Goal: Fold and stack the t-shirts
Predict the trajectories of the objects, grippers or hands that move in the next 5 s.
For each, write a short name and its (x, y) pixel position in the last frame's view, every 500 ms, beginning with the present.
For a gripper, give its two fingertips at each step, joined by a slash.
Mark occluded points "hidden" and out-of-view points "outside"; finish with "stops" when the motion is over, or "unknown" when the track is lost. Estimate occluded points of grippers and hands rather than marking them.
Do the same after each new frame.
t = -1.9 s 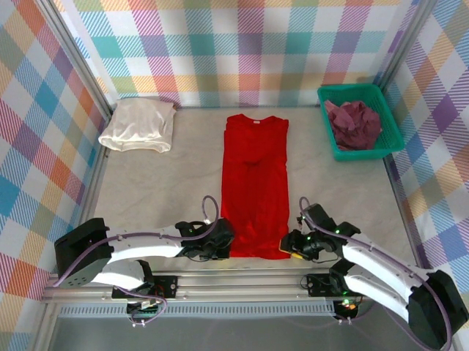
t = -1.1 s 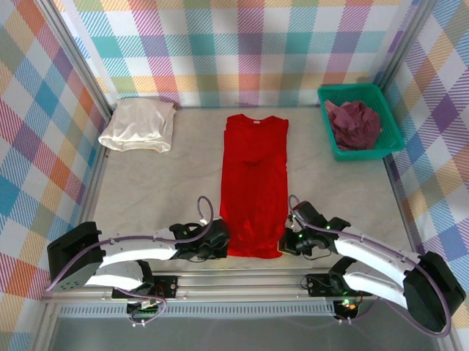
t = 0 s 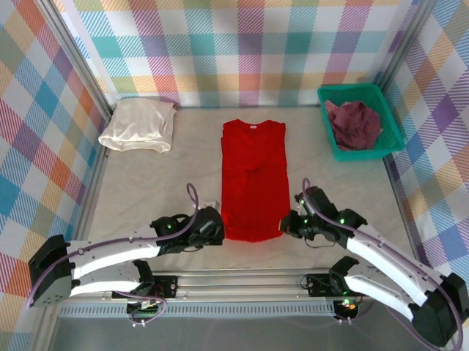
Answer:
red t-shirt: (254, 181) (254, 171) (254, 167) (254, 165) (254, 165) (254, 165) (254, 165) (254, 166) (253, 166) (253, 188) (251, 189)
robot's left gripper: (221, 232)/(221, 232) (225, 190)/(225, 190) (228, 170)/(228, 170) (218, 143)/(228, 144) (219, 190)/(227, 190) (220, 204)/(228, 203) (224, 202)/(230, 201) (226, 202)/(227, 202) (223, 201)/(223, 201) (217, 228)/(217, 228) (217, 211)/(218, 211)
robot's right gripper: (280, 228)/(280, 228) (281, 193)/(281, 193) (280, 168)/(280, 168) (277, 136)/(283, 140) (281, 193)/(287, 196) (284, 195)/(292, 200) (285, 195)/(294, 201) (281, 201)/(288, 206) (283, 201)/(283, 201) (280, 234)/(280, 234) (284, 214)/(284, 214)

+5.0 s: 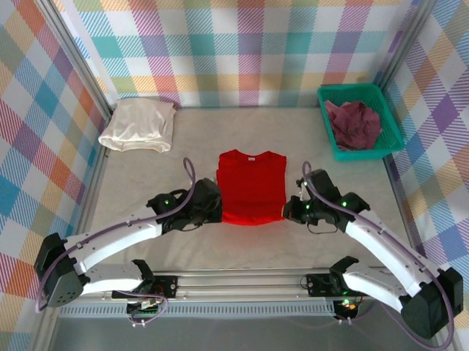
red t-shirt: (251, 189) (252, 178) (252, 170) (252, 165) (252, 165) (251, 165) (251, 166) (251, 167) (251, 167) (251, 167) (254, 169)
robot's left gripper: (217, 210)/(218, 210) (219, 170)/(219, 170) (222, 155)/(222, 155) (215, 130)/(227, 130) (232, 160)/(235, 160) (232, 161)/(234, 161) (219, 183)/(227, 181) (221, 165)/(233, 162) (213, 168)/(229, 164) (223, 164)/(232, 162) (233, 165)/(234, 164)
robot's right gripper: (284, 213)/(284, 213) (286, 172)/(286, 172) (283, 154)/(283, 154) (276, 133)/(281, 135) (267, 162)/(267, 162) (269, 172)/(269, 172) (267, 186)/(267, 186) stops

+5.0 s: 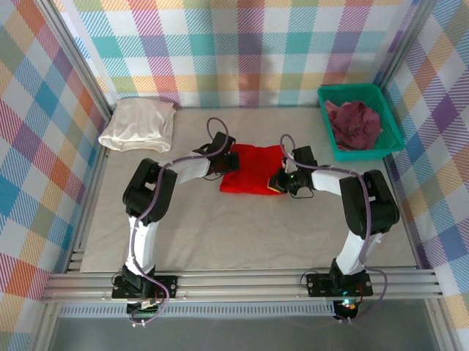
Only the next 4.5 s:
red t-shirt: (254, 169) (227, 159) (197, 135) (177, 122) (161, 112) (149, 116) (146, 126) stops
robot's left gripper: (233, 165)/(234, 165) (202, 151)/(203, 151) (182, 114)/(182, 114) (168, 101)/(168, 101) (149, 91)/(150, 91) (126, 99)/(127, 99) (103, 110)/(128, 105) (135, 167)/(161, 161) (143, 178)/(167, 174) (146, 173)/(170, 170)
robot's right gripper: (268, 186)/(268, 186) (280, 163)/(286, 165) (283, 171)/(289, 173) (285, 174)/(291, 176) (286, 173)/(292, 175) (288, 175)/(295, 177) (288, 170)/(296, 172) (293, 164)/(319, 165) (316, 169)/(341, 172) (312, 165)/(337, 166)

